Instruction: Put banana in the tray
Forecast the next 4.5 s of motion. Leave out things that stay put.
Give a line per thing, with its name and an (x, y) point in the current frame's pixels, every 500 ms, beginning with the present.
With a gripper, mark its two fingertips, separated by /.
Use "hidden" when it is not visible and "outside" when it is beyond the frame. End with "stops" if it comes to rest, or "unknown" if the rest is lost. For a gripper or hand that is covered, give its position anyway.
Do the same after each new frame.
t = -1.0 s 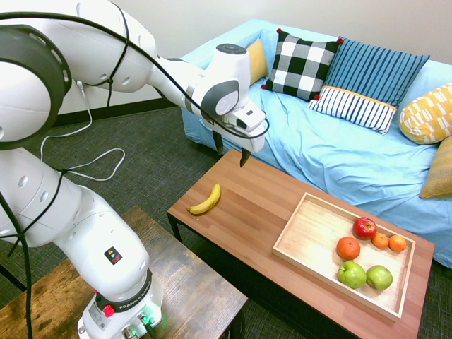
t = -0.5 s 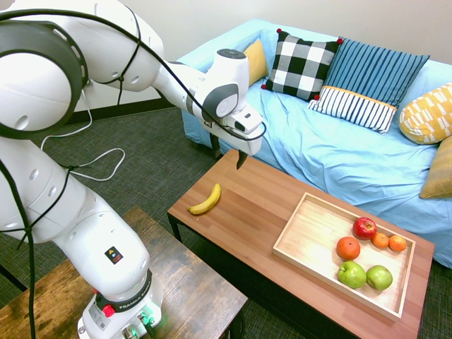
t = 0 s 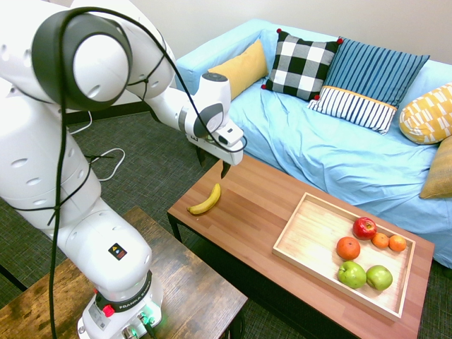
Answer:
yellow banana: (207, 202) (207, 202) (207, 202) (207, 202) (206, 203) (207, 198) (240, 181) (291, 198) (314, 222) (314, 238)
gripper: (223, 177)/(205, 167) (216, 199)/(199, 189) (218, 207)/(203, 198) (220, 209)/(205, 200) (216, 207)/(207, 201) (213, 203)/(209, 200) (245, 179)/(240, 176) (303, 196)/(298, 193) (327, 227)/(322, 222) (326, 245)/(321, 241)

